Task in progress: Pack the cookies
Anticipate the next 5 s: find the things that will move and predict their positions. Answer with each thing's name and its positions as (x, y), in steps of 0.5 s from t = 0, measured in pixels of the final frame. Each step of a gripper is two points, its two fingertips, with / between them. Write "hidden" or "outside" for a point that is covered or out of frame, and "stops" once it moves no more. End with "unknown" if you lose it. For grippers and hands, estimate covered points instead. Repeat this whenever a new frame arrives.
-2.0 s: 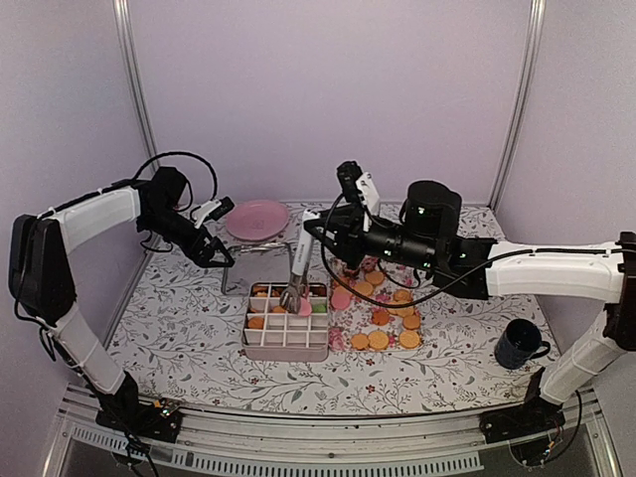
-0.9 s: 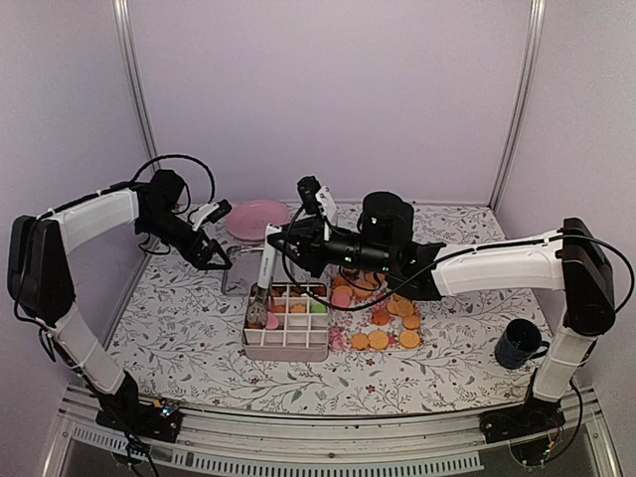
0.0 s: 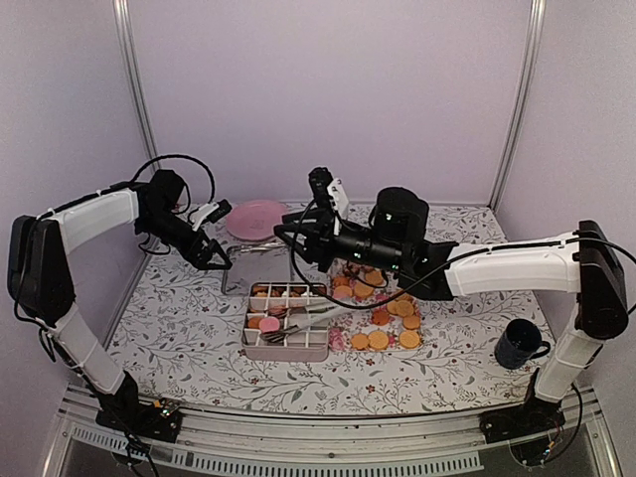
white-handled metal tongs: (305, 320) (384, 346) (411, 355) (411, 355) (411, 352) (376, 309) (335, 282) (303, 279) (290, 278) (287, 279) (284, 248)
robot's left gripper: (215, 252)/(230, 266) (243, 278)/(251, 298) (260, 289)/(265, 319) (259, 286)/(263, 318) (257, 280)/(261, 311) (262, 263)/(259, 298) (259, 227)/(248, 269) (261, 251)/(254, 276) (259, 271)/(258, 277) (252, 283)/(252, 283) (248, 278)/(248, 278)
robot's right gripper: (275, 231)/(282, 222) (298, 235)/(307, 226) (370, 290)/(382, 283) (419, 345)/(427, 341) (423, 353)/(424, 352) (395, 304)/(395, 304) (333, 281)/(333, 281) (305, 275)/(305, 274) (304, 272)/(304, 272) (300, 270)/(300, 270) (283, 258)/(308, 228)

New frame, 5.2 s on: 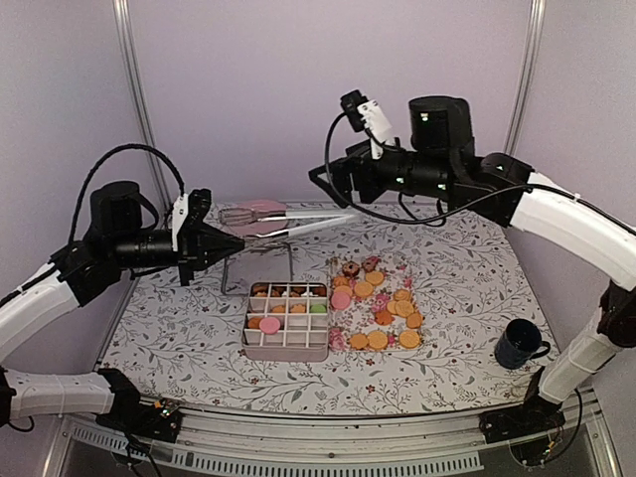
white-handled metal tongs: (283, 223) (270, 173) (275, 161) (280, 154) (282, 149) (283, 147) (282, 149) (280, 147) (279, 145) (282, 148) (284, 149)
robot's left gripper: (243, 243)/(243, 243) (228, 194)/(228, 194) (231, 181)/(231, 181) (235, 175)/(235, 175) (236, 171)/(236, 171) stops
robot's right gripper: (308, 178)/(345, 156) (344, 152)/(366, 146) (312, 169)/(324, 161) (287, 156)/(293, 150) (288, 149)/(290, 146) (319, 149)/(314, 150) (300, 141)/(294, 142) (294, 137)/(289, 138) (295, 136)/(288, 137) (301, 143)/(293, 144) (319, 144)/(309, 147)

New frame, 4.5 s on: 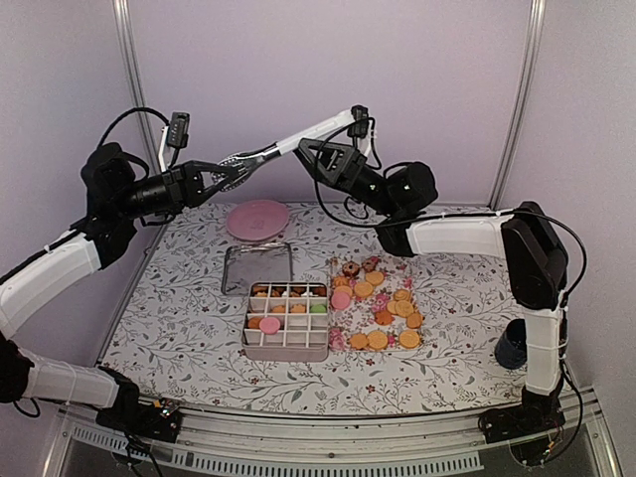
white-handled metal tongs: (282, 148) (284, 149) (284, 149) (284, 148) (282, 189) (284, 228) (271, 272) (261, 283) (243, 291) stops
robot's left gripper: (237, 170)/(237, 170) (237, 170)/(237, 170) (236, 171)/(236, 171) (235, 171)/(235, 171) (229, 175)/(234, 183) (206, 220)/(219, 224) (190, 234)/(207, 238) stops
robot's right gripper: (302, 143)/(294, 145) (319, 144)/(308, 146) (304, 137)/(295, 137) (303, 139)/(296, 138) (300, 173)/(299, 172) (288, 220)/(293, 213) (268, 267)/(276, 253) (251, 274)/(259, 258) (230, 292)/(238, 276) (234, 289)/(241, 274) (238, 288)/(245, 275)

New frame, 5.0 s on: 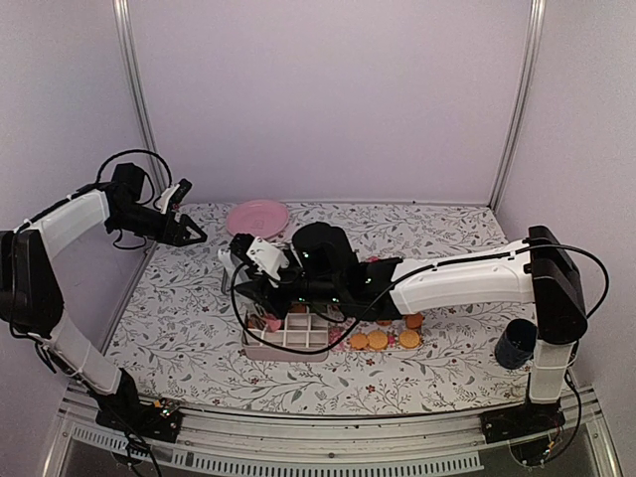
white-handled metal tongs: (244, 291) (252, 280) (260, 270) (261, 267) (262, 276) (265, 278) (270, 277) (276, 277) (285, 284) (276, 279) (276, 282)
robot's right gripper: (238, 287)/(245, 275) (239, 285)/(245, 275) (248, 271)/(254, 262) (256, 257)/(264, 248) (254, 267)/(263, 256) (258, 270)/(267, 258) (266, 267)/(273, 257) (274, 265)/(279, 257) (285, 276)/(290, 268) (276, 269)/(282, 259) (269, 274)/(275, 259)

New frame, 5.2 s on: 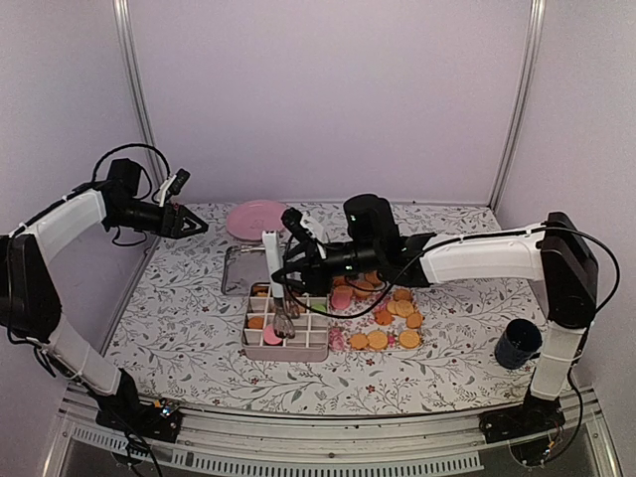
white-handled metal tongs: (278, 286) (270, 284) (270, 285) (272, 283) (273, 284) (275, 284) (277, 286) (281, 286) (286, 286) (291, 286) (294, 285)
robot's left gripper: (195, 227)/(206, 228) (195, 227)/(206, 228) (195, 227)/(206, 228) (195, 226)/(206, 228) (237, 288)/(243, 300) (246, 310)/(251, 328) stops
robot's right gripper: (274, 278)/(278, 265) (266, 277)/(269, 265) (267, 274)/(268, 270) (269, 266)/(270, 261) (271, 271)/(272, 267) (273, 274)/(275, 270) (276, 275)/(277, 271) (285, 277)/(286, 273) (288, 275)/(289, 272) (294, 275)/(295, 272) (302, 270)/(303, 267)

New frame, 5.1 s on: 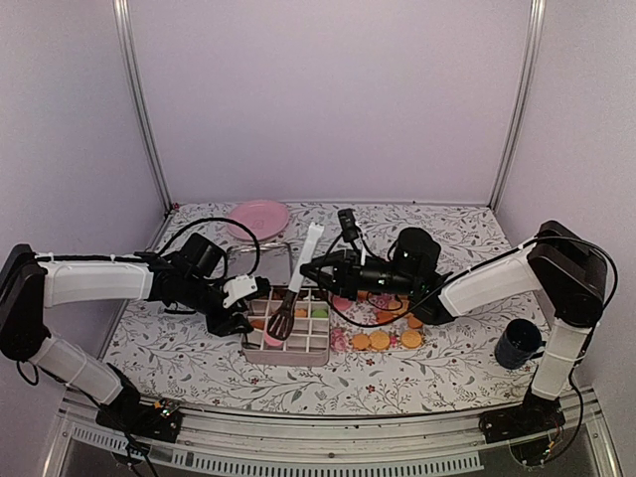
white-handled metal tongs: (295, 284) (294, 273) (284, 272) (275, 280) (279, 280) (285, 282) (287, 283) (292, 277) (272, 274) (263, 284) (262, 284)
pink round cookie: (273, 337) (273, 321) (272, 318) (269, 323) (272, 322) (276, 325) stops
robot's left gripper: (246, 312)/(250, 331) (241, 317)/(247, 344) (234, 306)/(242, 328) (233, 309)/(242, 329) (233, 312)/(242, 332) (232, 316)/(240, 336) (231, 316)/(239, 337) (232, 313)/(239, 335) (225, 309)/(234, 328) (218, 304)/(228, 321) (218, 302)/(228, 320)
robot's right gripper: (302, 269)/(303, 266) (299, 254)/(302, 251) (285, 263)/(288, 259) (275, 269)/(279, 264) (281, 272)/(286, 267) (286, 272)/(292, 265) (287, 276)/(296, 265) (287, 265)/(296, 255) (265, 263)/(272, 255) (250, 274)/(255, 268) (254, 271)/(260, 266)

